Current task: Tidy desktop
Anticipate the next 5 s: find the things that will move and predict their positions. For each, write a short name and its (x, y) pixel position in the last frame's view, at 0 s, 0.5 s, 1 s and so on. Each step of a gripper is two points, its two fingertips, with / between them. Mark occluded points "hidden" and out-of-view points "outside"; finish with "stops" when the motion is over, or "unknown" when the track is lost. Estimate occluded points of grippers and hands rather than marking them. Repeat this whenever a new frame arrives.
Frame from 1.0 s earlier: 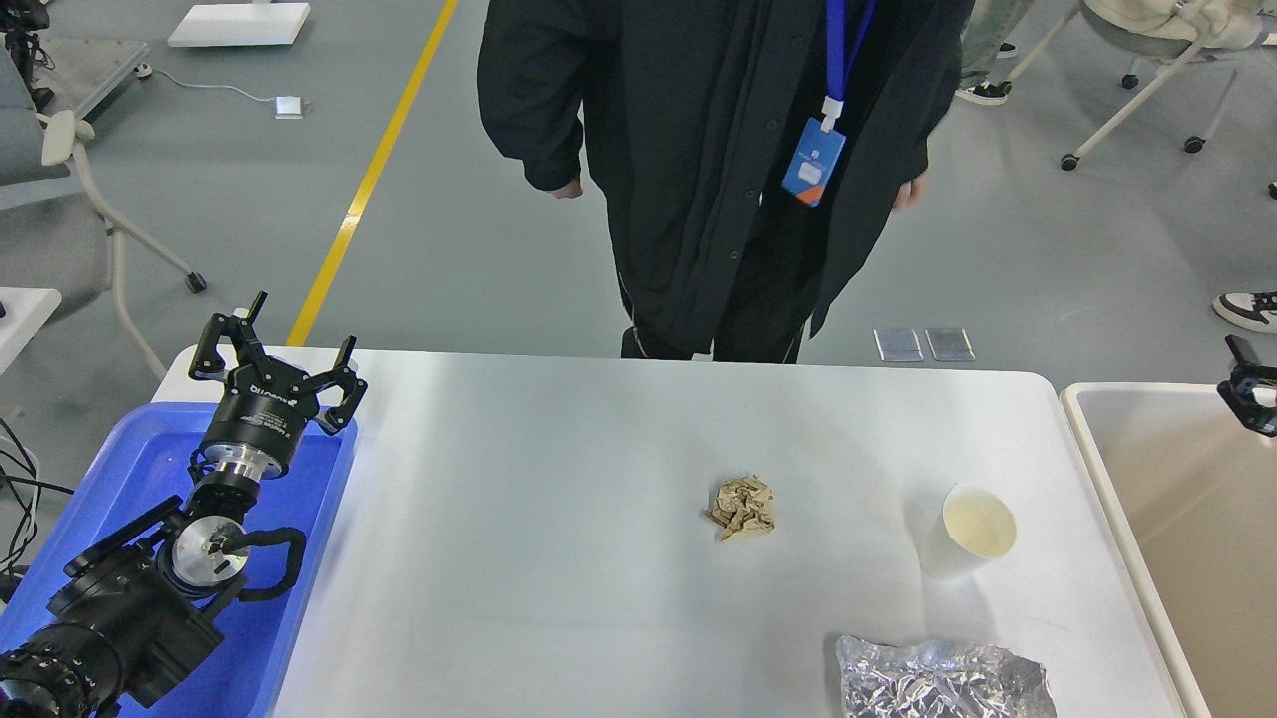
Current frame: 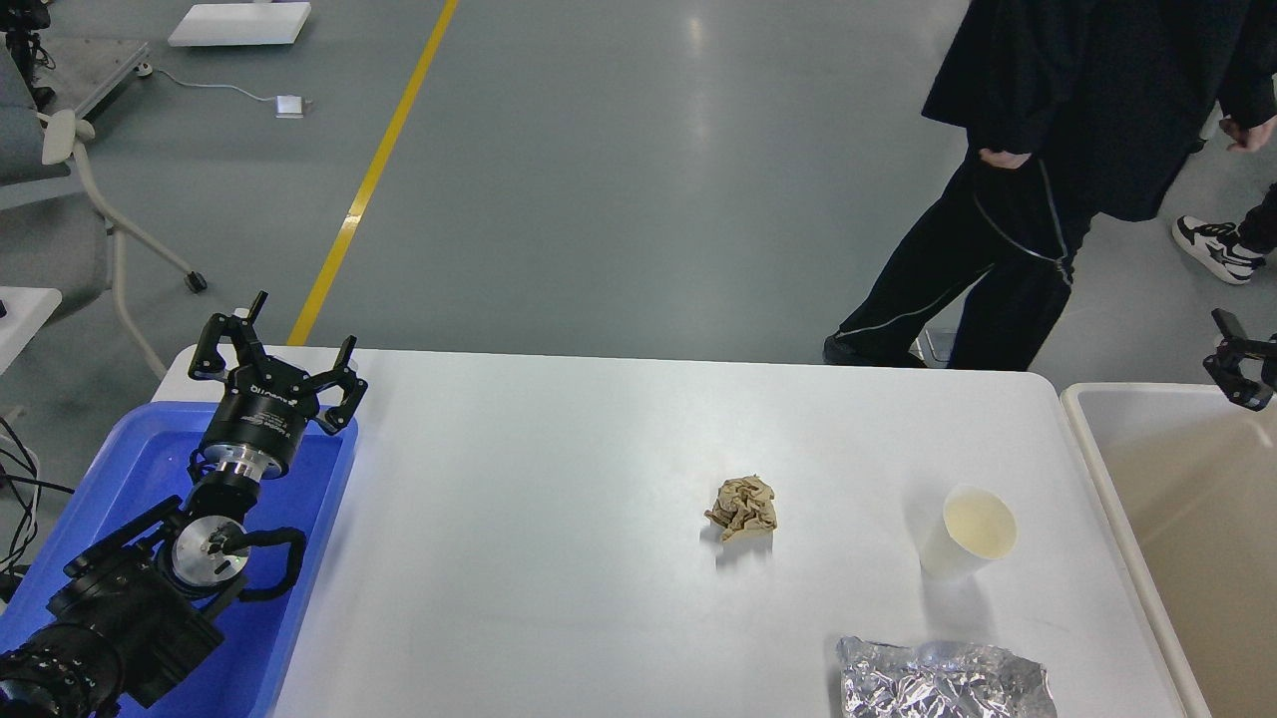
white paper cup: (968, 534) (968, 534) (968, 534) (968, 534) (968, 534) (968, 534) (968, 534) (968, 534) (971, 534) (980, 527) (992, 479)
robot's right gripper: outside/(1248, 304) outside/(1275, 293) outside outside/(1245, 253) (1061, 216)/(1106, 261) (972, 384)/(1036, 363) (974, 472)/(1030, 431) (960, 498)/(1013, 457) (967, 513)/(1017, 479) (985, 500)/(985, 500) (982, 491)/(982, 491)

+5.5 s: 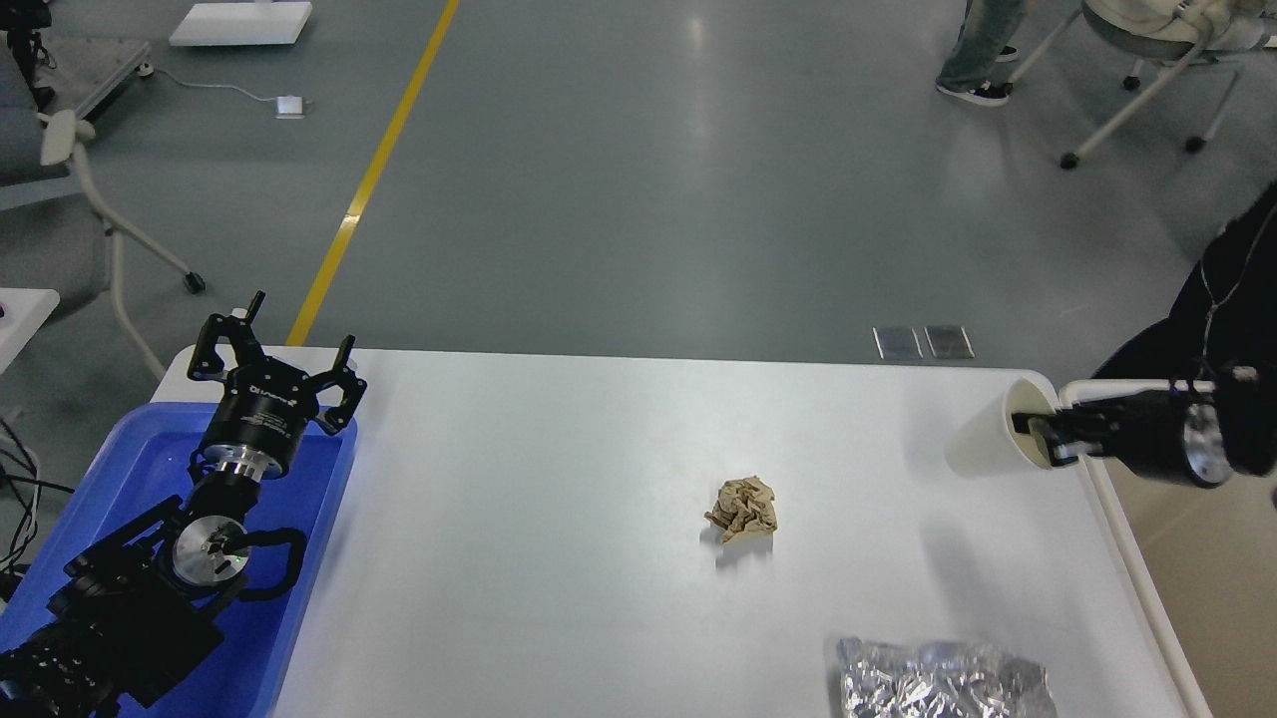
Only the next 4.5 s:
white paper cup: (1004, 431) (1066, 265) (1206, 199) (1268, 239) (1252, 364) (1237, 489) (1197, 567) hidden hidden hidden
robot's right gripper: (1001, 406)/(1001, 406) (1063, 229)/(1063, 229) (1229, 127)/(1229, 127) outside outside outside (1241, 497)/outside outside outside outside/(1273, 115)

